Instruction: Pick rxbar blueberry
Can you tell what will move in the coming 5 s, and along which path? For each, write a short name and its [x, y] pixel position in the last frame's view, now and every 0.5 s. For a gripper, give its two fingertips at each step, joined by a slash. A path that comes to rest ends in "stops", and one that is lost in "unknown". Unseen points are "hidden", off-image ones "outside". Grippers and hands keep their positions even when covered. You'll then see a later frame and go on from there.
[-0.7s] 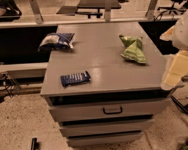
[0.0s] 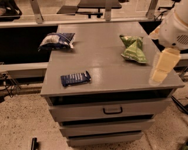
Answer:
dark blue RXBAR blueberry bar: [76, 79] [76, 79] [76, 79] [76, 79] [76, 79] [76, 79] [76, 80] [77, 80] [76, 80] [76, 81] [77, 74]
robot gripper: [154, 84]/[150, 37] [134, 82]/[129, 39] [114, 80]/[107, 41] [98, 80]/[90, 44] [90, 83]/[83, 50] [84, 82]/[80, 62] [82, 84]/[79, 69] [81, 86]/[79, 72] [80, 87]/[79, 74] [80, 86]/[79, 75] [82, 79]/[79, 68]

